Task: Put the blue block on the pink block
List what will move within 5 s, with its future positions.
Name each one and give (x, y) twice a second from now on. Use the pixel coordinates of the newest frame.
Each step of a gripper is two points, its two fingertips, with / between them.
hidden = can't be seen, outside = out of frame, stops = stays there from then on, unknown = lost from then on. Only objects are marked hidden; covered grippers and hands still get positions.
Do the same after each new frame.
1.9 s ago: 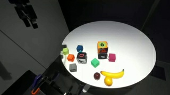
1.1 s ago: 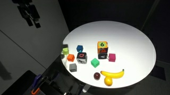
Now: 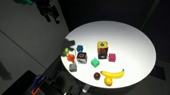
gripper: (58, 24)/(50, 22) (66, 26)/(58, 25) (74, 30)/(65, 28) (78, 34)/(70, 32) (79, 35)/(71, 33) (79, 35)/(71, 33) (79, 38)/(71, 37) (80, 42)/(73, 40) (82, 46)/(74, 44) (82, 47)/(75, 45) (83, 47)/(76, 45)

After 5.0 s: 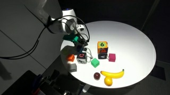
blue block: (80, 49) (80, 49) (80, 49) (80, 49) (82, 49) (83, 47) (84, 44) (86, 42) (89, 40) (92, 38) (96, 39)
gripper: (83, 47)/(76, 45) (83, 47)/(76, 45) (84, 47)/(76, 46) (83, 48)/(78, 47) (85, 47)/(80, 47) (86, 44)/(81, 44) (87, 43)/(82, 42) (89, 40)/(84, 39) (91, 38)/(86, 37) (95, 37)/(90, 36) (100, 38)/(95, 36)

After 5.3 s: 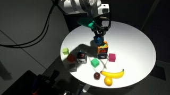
blue block: (98, 40) (102, 43) (105, 47) (106, 50) (107, 51) (108, 51) (108, 51) (110, 51) (112, 51) (114, 52) (116, 53)
gripper: (102, 39)/(97, 37) (106, 42)/(101, 39) (109, 46)/(105, 43) (110, 50)/(106, 45) (111, 52)/(108, 47) (112, 53)/(109, 48) (112, 53)/(109, 48) (113, 54)/(109, 49) (117, 54)/(114, 49) (118, 54)/(115, 49) (119, 55)/(117, 49)

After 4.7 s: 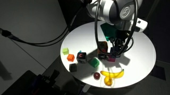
blue block: (115, 52) (116, 53) (115, 54) (114, 54) stops
gripper: (119, 54)/(116, 49) (119, 55)/(117, 50) (117, 56)/(116, 51) (116, 55)/(115, 51) (115, 55)/(114, 51) (115, 56)/(114, 51) (115, 56)/(114, 51) (116, 57)/(114, 49) (117, 52)/(115, 45) (118, 49)/(115, 42) (116, 46)/(111, 38)

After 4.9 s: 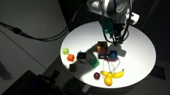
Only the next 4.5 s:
gripper: (116, 46)/(111, 39) (112, 44)/(106, 37) (109, 44)/(102, 37) (109, 44)/(99, 37) (106, 42)/(95, 36) (102, 38)/(90, 33) (99, 34)/(86, 28) (98, 30)/(84, 24) (97, 28)/(83, 23) (97, 28)/(83, 23)

